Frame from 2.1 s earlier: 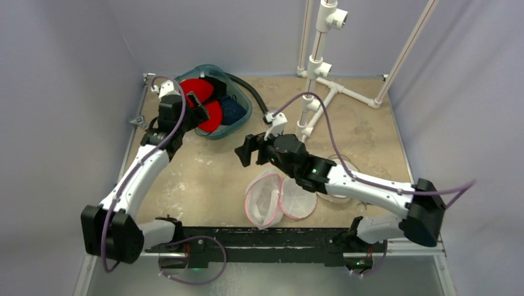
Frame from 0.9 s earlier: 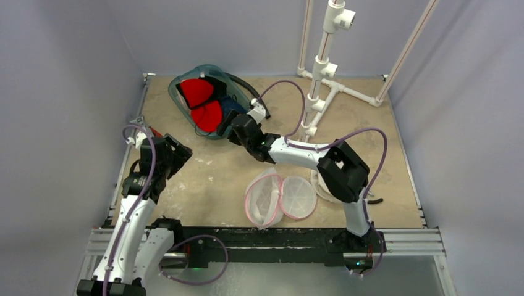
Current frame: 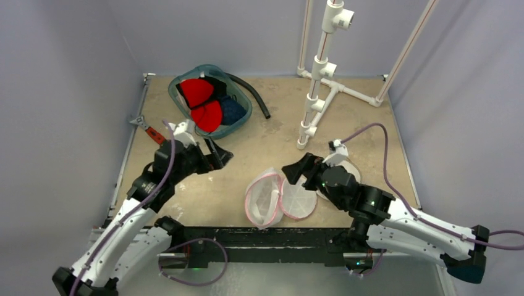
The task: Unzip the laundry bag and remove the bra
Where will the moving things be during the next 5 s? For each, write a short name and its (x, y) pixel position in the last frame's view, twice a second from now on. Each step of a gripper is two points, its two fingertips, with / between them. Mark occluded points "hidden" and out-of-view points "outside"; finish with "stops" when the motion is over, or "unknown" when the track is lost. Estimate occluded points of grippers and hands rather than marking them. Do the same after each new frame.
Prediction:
white mesh laundry bag with pink trim: (278, 198) (278, 198) (278, 198) (270, 193) (264, 189) (263, 188) (260, 186) (270, 180) (267, 182) (264, 184) (261, 184)
robot's left gripper: (213, 158)/(232, 154) (237, 185)/(257, 190) (247, 192)/(254, 195) (237, 177)/(238, 177) (232, 174)/(234, 174) (232, 174)/(234, 174) (226, 173)/(234, 172) (221, 167)/(232, 166) (231, 170)/(248, 170) (259, 177)/(274, 184) (260, 176)/(275, 182)
robot's right gripper: (283, 167)/(302, 171) (298, 184)/(315, 194) (299, 185)/(316, 194) (292, 182)/(310, 191) (292, 187)/(308, 194) (291, 193)/(300, 197) (298, 179)/(298, 179) (304, 158)/(304, 158) (285, 161)/(285, 161) (276, 165)/(276, 165) (268, 167)/(268, 167)

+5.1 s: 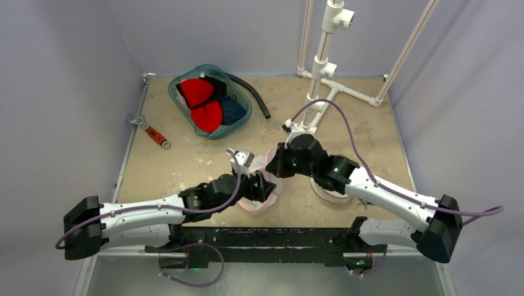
white mesh laundry bag with pink trim: (260, 184) (256, 184) (249, 185) (244, 187) (241, 187) (240, 187) (247, 186) (258, 185) (268, 186) (272, 186) (273, 186)
robot's left gripper: (261, 178)/(275, 184) (267, 178)/(268, 179) (251, 187)/(252, 187) (237, 193)/(238, 193) (236, 193)/(236, 193) (236, 193)/(236, 193) (236, 193)/(236, 193) (239, 195)/(239, 195) (248, 198)/(248, 198) (255, 197)/(256, 197) (255, 197)/(256, 197)
robot's right gripper: (267, 167)/(267, 167) (260, 167)/(272, 166) (273, 164)/(286, 163) (272, 186)/(280, 186) (262, 187)/(269, 187) (258, 183)/(262, 183) (266, 181)/(266, 181) (286, 186)/(286, 186) (290, 187)/(295, 188) (276, 177)/(287, 177) (275, 187)/(284, 187)

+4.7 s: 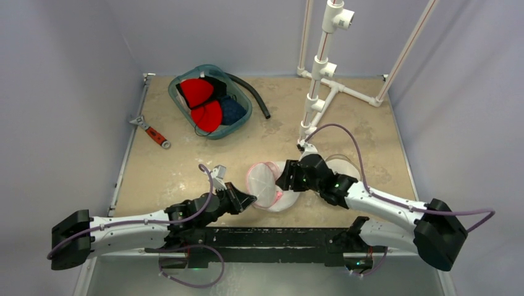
white mesh laundry bag with pink trim: (273, 186) (272, 186) (271, 185) (280, 184) (290, 184) (278, 184) (262, 185) (267, 183) (271, 183) stops
robot's left gripper: (255, 197)/(256, 197) (255, 197)/(256, 196) (255, 197)/(256, 197) (247, 197)/(257, 196) (243, 195)/(257, 194) (206, 169)/(218, 164) (202, 174)/(217, 169) (214, 178)/(230, 174) (227, 185)/(243, 183) (229, 185)/(244, 183) (229, 189)/(244, 187)
robot's right gripper: (277, 182)/(287, 181) (276, 189)/(282, 189) (280, 187)/(280, 187) (296, 182)/(296, 182) (295, 177)/(295, 177) (262, 157)/(262, 157) (281, 193)/(281, 193) (290, 186)/(290, 186) (291, 180)/(302, 181) (277, 172)/(279, 172) (273, 183)/(275, 183)

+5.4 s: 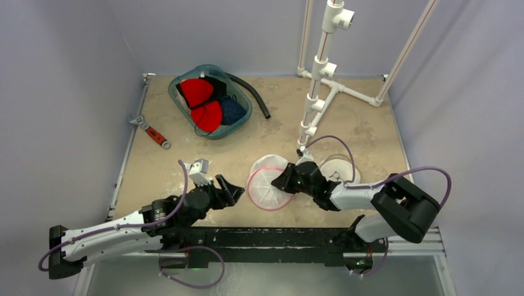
robot's left gripper: (229, 190)/(243, 188) (226, 190)/(241, 188) (217, 182)/(233, 181) (217, 186)/(233, 184) (218, 190)/(233, 188) (222, 174)/(247, 177) (246, 153)/(261, 155) (257, 156)/(261, 157) (249, 171)/(252, 170) (243, 167)/(248, 166) (245, 166)/(248, 166)
robot's right gripper: (272, 181)/(274, 182) (279, 158)/(286, 157) (278, 172)/(285, 167) (269, 187)/(277, 185) (267, 179)/(276, 178) (276, 169)/(287, 167) (283, 184)/(293, 184) (283, 187)/(292, 187) (285, 195)/(294, 198) stops

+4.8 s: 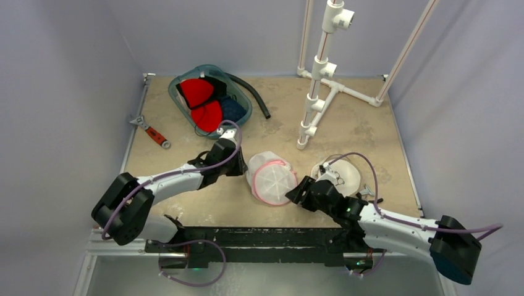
white mesh laundry bag with pink trim: (272, 178) (272, 178) (272, 178) (273, 177) (270, 175) (268, 176) (266, 173) (269, 175) (267, 173) (265, 171) (262, 169)
robot's left gripper: (242, 167)/(247, 167) (248, 167)/(250, 167) (248, 173)/(249, 173) (248, 174)/(250, 174) (250, 177)/(252, 177) (248, 177)/(249, 177) (242, 165)/(244, 165) (266, 166)/(267, 166) (267, 176)/(268, 176) (259, 158)/(265, 160) (195, 145)/(220, 142)
robot's right gripper: (286, 194)/(296, 198) (285, 190)/(290, 193) (289, 188)/(297, 192) (289, 191)/(296, 195) (284, 187)/(285, 188) (281, 191)/(283, 192) (274, 176)/(286, 179) (289, 170)/(301, 171) (295, 173)/(307, 174) (295, 165)/(313, 165) (305, 148)/(319, 149)

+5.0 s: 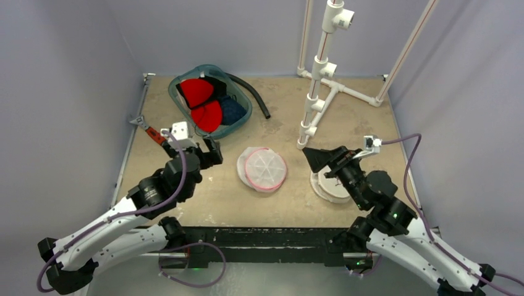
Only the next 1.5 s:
robot's left gripper: (192, 145)/(217, 141) (160, 156)/(185, 146) (154, 165)/(176, 154) (161, 150)/(185, 143)
robot's right gripper: (304, 148)/(319, 149) (305, 133)/(329, 135) (337, 129)/(360, 137) (341, 142)/(364, 147)

